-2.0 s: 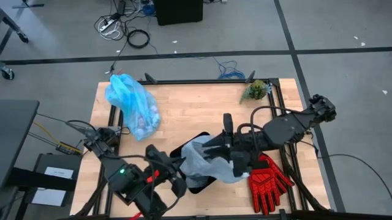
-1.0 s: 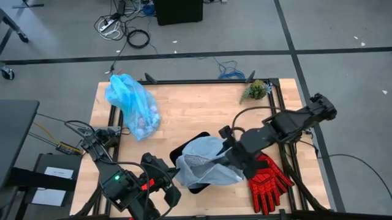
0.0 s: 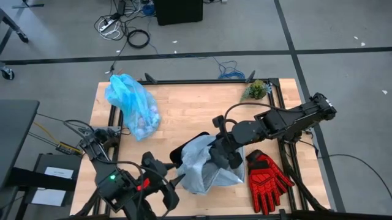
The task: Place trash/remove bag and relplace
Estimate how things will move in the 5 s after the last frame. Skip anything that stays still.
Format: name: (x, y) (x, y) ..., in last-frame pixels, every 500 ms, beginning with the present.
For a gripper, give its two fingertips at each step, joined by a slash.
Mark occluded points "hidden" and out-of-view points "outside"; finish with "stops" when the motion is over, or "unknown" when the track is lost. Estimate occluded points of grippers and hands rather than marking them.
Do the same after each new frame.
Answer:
grey plastic trash bag: (209, 164) (210, 159) (211, 160) (211, 159) (209, 157) (208, 156) (207, 157) (207, 158) (211, 155) (214, 152) (214, 152)
robot's left gripper: (178, 163)/(185, 173) (174, 147)/(183, 157) (197, 138)/(205, 152) (196, 147)/(201, 159) (179, 146)/(184, 152) (176, 159)/(176, 159) (174, 164)/(174, 164) (179, 153)/(179, 153) (187, 146)/(187, 146) (187, 125)/(187, 125) (201, 133)/(201, 133)
robot's right gripper: (207, 146)/(207, 146) (203, 129)/(203, 129) (200, 126)/(200, 126) (200, 123)/(200, 123) (199, 123)/(199, 123) (198, 122)/(198, 122) (196, 130)/(196, 130) (197, 132)/(197, 132) (204, 126)/(204, 126) (214, 113)/(214, 113) (215, 115)/(215, 115)

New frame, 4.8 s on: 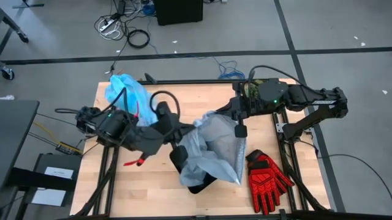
grey plastic trash bag: (213, 150) (215, 155) (216, 158) (216, 157) (214, 157) (207, 159) (205, 157) (205, 156) (202, 156) (202, 157) (204, 159)
robot's left gripper: (195, 126)/(195, 126) (215, 144)/(215, 144) (234, 162)/(234, 162) (214, 156)/(214, 156) (193, 152)/(193, 152) (175, 146)/(175, 146) (170, 142)/(170, 142) (181, 151)/(181, 151) (171, 143)/(171, 143) (166, 152)/(166, 152) (174, 159)/(174, 159)
robot's right gripper: (215, 112)/(215, 112) (216, 119)/(216, 119) (219, 123)/(219, 123) (220, 123)/(220, 123) (221, 124)/(221, 124) (220, 127)/(220, 127) (218, 121)/(218, 121) (222, 125)/(222, 125) (216, 123)/(216, 123) (213, 128)/(213, 128) (214, 124)/(214, 123)

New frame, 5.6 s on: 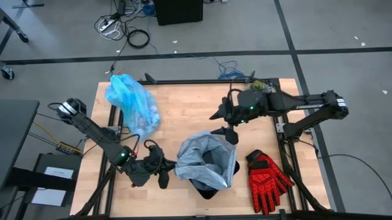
grey plastic trash bag: (207, 161) (209, 161) (209, 161) (211, 163) (213, 164) (214, 164) (215, 163) (216, 162) (216, 162) (217, 162) (220, 169)
black trash bin: (209, 167) (211, 168) (211, 168) (214, 169) (217, 170) (218, 170) (219, 170) (219, 170) (219, 170) (220, 171) (221, 174)
robot's left gripper: (179, 164)/(179, 164) (180, 166)/(181, 166) (181, 166)/(181, 167) (184, 171)/(184, 171) (188, 175)/(188, 175) (188, 175)/(188, 175) (193, 162)/(193, 163) (194, 159)/(195, 159) (196, 157)/(196, 157) (196, 161)/(196, 161) (195, 170)/(195, 170)
robot's right gripper: (210, 132)/(209, 120) (214, 131)/(213, 126) (217, 128)/(217, 128) (221, 128)/(221, 128) (222, 134)/(222, 134) (227, 115)/(227, 113) (229, 120)/(230, 113) (225, 136)/(223, 127) (216, 134)/(214, 128) (223, 130)/(223, 130) (231, 144)/(231, 144)

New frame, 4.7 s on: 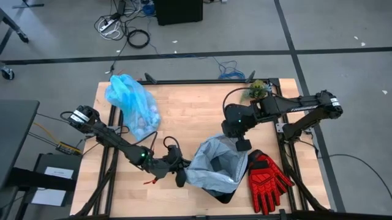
grey plastic trash bag: (217, 163) (221, 173) (221, 171) (221, 170) (220, 173) (213, 173) (207, 164) (207, 156) stops
black trash bin: (220, 171) (222, 177) (222, 177) (223, 177) (221, 180) (214, 178) (209, 167) (209, 159) stops
robot's left gripper: (195, 164)/(195, 165) (196, 173)/(196, 174) (195, 175)/(195, 175) (196, 174)/(196, 174) (196, 178)/(196, 178) (195, 181)/(195, 181) (187, 176)/(187, 176) (184, 164)/(184, 164) (186, 165)/(186, 165) (186, 164)/(186, 164) (189, 166)/(189, 166)
robot's right gripper: (226, 136)/(226, 136) (232, 150)/(232, 149) (253, 156)/(249, 147) (265, 184)/(262, 179) (255, 196)/(255, 196) (233, 181)/(233, 181) (226, 167)/(226, 167) (239, 143)/(238, 140) (239, 147)/(237, 142) (222, 166)/(219, 160) (230, 169)/(230, 169)

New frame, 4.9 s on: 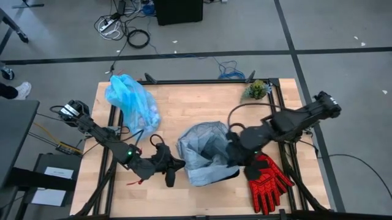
grey plastic trash bag: (208, 153) (209, 159) (210, 163) (210, 163) (209, 158) (211, 157) stops
robot's left gripper: (188, 163)/(188, 164) (189, 177)/(189, 177) (187, 184)/(187, 184) (185, 184)/(185, 184) (185, 178)/(185, 179) (185, 174)/(185, 175) (184, 171)/(186, 177) (188, 170)/(190, 176) (184, 170)/(186, 175) (176, 163)/(177, 168) (178, 146)/(179, 151)
robot's right gripper: (227, 168)/(226, 167) (238, 179)/(238, 179) (240, 183)/(240, 183) (241, 182)/(241, 182) (238, 175)/(238, 175) (243, 179)/(242, 176) (240, 144)/(239, 137) (223, 138)/(222, 131) (219, 134)/(219, 131) (220, 130)/(220, 130) (220, 128)/(220, 128)

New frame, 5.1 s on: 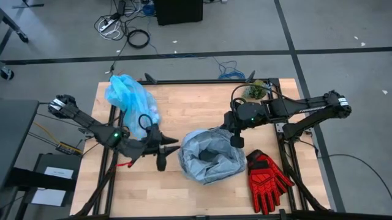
robot's left gripper: (179, 141)/(181, 147) (186, 138)/(187, 144) (191, 139)/(192, 144) (188, 131)/(190, 138) (193, 127)/(195, 134) (192, 130)/(195, 136) (183, 130)/(183, 130) (182, 128)/(182, 128) stops
robot's right gripper: (220, 127)/(220, 127) (218, 122)/(218, 122) (217, 118)/(217, 118) (217, 118)/(217, 118) (217, 119)/(217, 119) (217, 119)/(217, 119) (222, 119)/(222, 119) (228, 119)/(228, 119) (227, 122)/(226, 115) (222, 125)/(221, 121) (226, 123)/(226, 123)

